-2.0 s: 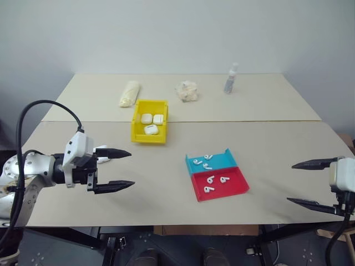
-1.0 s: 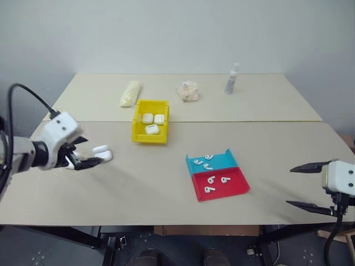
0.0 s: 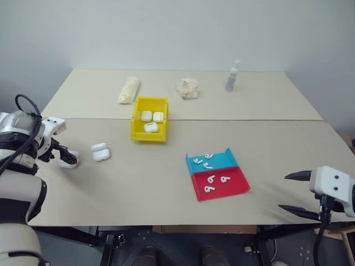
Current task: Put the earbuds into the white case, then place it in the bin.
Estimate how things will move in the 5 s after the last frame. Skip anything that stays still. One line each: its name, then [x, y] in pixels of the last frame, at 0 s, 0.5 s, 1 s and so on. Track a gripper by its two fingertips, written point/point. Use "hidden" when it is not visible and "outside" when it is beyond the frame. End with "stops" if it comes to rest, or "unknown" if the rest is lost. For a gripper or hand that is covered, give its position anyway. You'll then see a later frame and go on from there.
white earbud charging case: [69, 160] [69, 160] [69, 160] [68, 139] [126, 120] [164, 145] [168, 150] [170, 153] stops
left gripper: [60, 149]/[77, 162] [62, 153]/[82, 165] [63, 155]/[80, 165] [63, 136]/[79, 149] [124, 116]/[136, 131] [161, 139]/[175, 157] [166, 143]/[178, 161] [168, 145]/[179, 164] stops
right gripper: [285, 177]/[278, 205] [284, 177]/[277, 205] [285, 176]/[277, 203] [287, 173]/[278, 200] [283, 155]/[280, 186] [247, 154]/[254, 184] [227, 166]/[235, 187] [223, 172]/[229, 186] [223, 175]/[227, 185] [224, 175]/[227, 184] [223, 175]/[226, 182]

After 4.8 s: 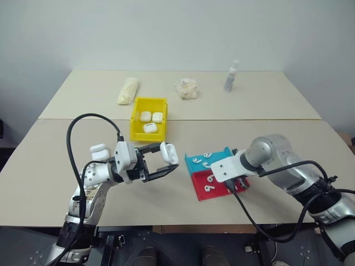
white earbud charging case: [169, 154] [169, 154] [170, 153] [175, 148] [185, 144] [196, 141] [196, 141] [195, 142] [191, 145] [165, 151] [150, 155]
white earbud: hidden hidden hidden [227, 127] [218, 125] [202, 122] [198, 129] [198, 133] [193, 137] [167, 145] [152, 150]
left gripper: [167, 146]/[179, 165] [167, 146]/[179, 165] [167, 145]/[179, 164] [174, 139]/[185, 162] [184, 134]/[196, 159] [195, 131]/[207, 157] [194, 132]/[207, 157] [194, 132]/[207, 158] [189, 135]/[202, 159] [164, 143]/[174, 163] [150, 148]/[159, 166]
right gripper: [224, 175]/[226, 183] [223, 176]/[225, 181] [223, 174]/[225, 178] [225, 142]/[224, 149] [215, 121]/[214, 131] [198, 117]/[197, 130] [196, 123]/[194, 135] [196, 125]/[194, 138] [203, 118]/[202, 130] [208, 124]/[208, 138] [204, 137]/[207, 150]

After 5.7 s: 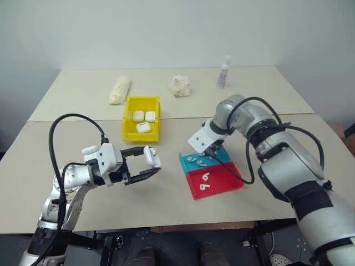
white earbud charging case: [152, 157] [152, 158] [152, 158] [152, 158] [152, 158] [152, 158] [165, 150] [183, 140] [197, 135] [201, 134] [200, 134]
white earbud: [154, 151] [153, 152] [153, 152] [153, 152] [153, 152] [153, 152] [167, 144] [185, 134] [200, 128] [204, 127] [203, 127]
white earbud: [202, 154] [200, 154] hidden hidden hidden hidden hidden [229, 93] [223, 106] [209, 127] [207, 134]
left gripper: [151, 150]/[161, 168] [151, 151]/[161, 169] [151, 151]/[161, 169] [151, 151]/[161, 169] [151, 151]/[161, 169] [151, 151]/[161, 169] [164, 142]/[175, 163] [182, 131]/[194, 155] [196, 126]/[208, 151] [200, 125]/[213, 150] [199, 125]/[212, 150]
right gripper: [197, 147]/[202, 156] [196, 150]/[200, 157] [196, 151]/[199, 157] [196, 152]/[199, 156] [196, 152]/[199, 156] [196, 152]/[199, 156] [208, 128]/[208, 135] [225, 96]/[222, 105] [224, 100]/[220, 109] [211, 121]/[207, 130] [208, 128]/[204, 137]

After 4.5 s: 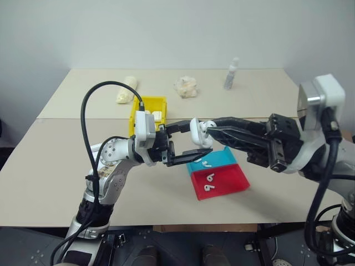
white earbud charging case: [201, 134] [200, 134] [200, 134] [200, 134] [206, 137] [209, 139] [201, 132] [177, 111] [151, 101] [154, 128] [155, 131]
white earbud: [209, 127] [207, 134] [205, 138] [205, 140] hidden hidden hidden hidden hidden hidden hidden
left gripper: [200, 125]/[213, 150] [199, 125]/[212, 150] [198, 125]/[211, 150] [198, 126]/[212, 150] [204, 129]/[217, 151] [206, 130]/[219, 152] [197, 123]/[208, 144] [172, 105]/[185, 121] [145, 99]/[157, 104] [142, 108]/[166, 110] [138, 132]/[147, 155]
right gripper: [211, 121]/[207, 130] [208, 128]/[204, 137] [207, 131]/[203, 142] [211, 131]/[206, 143] [194, 135]/[192, 141] [190, 138]/[189, 141] [209, 126]/[207, 129] [232, 115]/[231, 118] [234, 133]/[233, 136] [235, 140]/[235, 143] [270, 167]/[269, 169]

